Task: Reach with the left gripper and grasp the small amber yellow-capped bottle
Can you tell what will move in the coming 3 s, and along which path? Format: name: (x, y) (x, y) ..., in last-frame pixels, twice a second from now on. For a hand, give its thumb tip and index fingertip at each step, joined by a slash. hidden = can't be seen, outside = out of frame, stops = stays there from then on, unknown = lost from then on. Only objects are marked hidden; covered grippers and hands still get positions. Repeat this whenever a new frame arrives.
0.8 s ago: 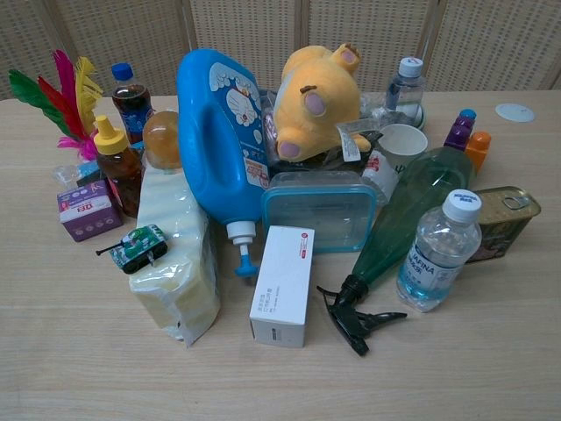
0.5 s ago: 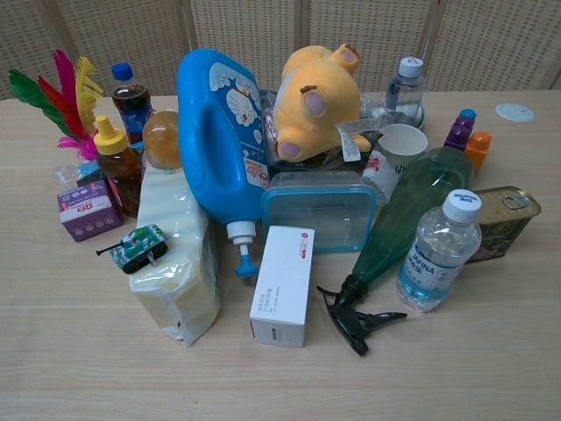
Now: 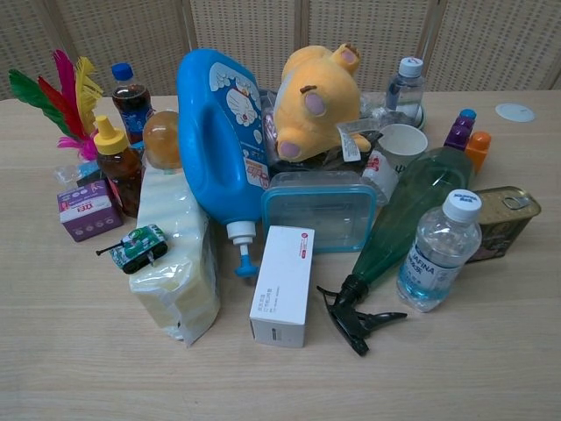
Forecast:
small amber bottle with yellow cap: (121, 168) (121, 168) (121, 168) (121, 168) (122, 167) (119, 167) (112, 153)
left robot hand: outside outside (41, 130)/(100, 65) (74, 167)/(145, 107) (113, 176)/(170, 111) (115, 178)/(150, 132) (112, 166)/(132, 137)

